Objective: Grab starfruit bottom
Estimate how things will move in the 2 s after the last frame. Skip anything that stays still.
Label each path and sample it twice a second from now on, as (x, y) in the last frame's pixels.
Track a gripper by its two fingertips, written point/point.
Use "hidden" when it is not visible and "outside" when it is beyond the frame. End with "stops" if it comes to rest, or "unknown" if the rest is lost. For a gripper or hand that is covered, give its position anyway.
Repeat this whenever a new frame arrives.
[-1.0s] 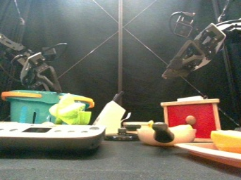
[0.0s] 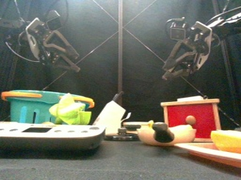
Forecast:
left gripper: (78, 56)/(79, 70) (78, 68)/(81, 81) (73, 95)/(76, 99) (68, 103)/(78, 102) (65, 110)/(79, 105)
right gripper: (164, 68)/(163, 78) (162, 73)/(162, 83) (154, 83)/(154, 92) (156, 85)/(156, 94) (158, 86)/(157, 95)

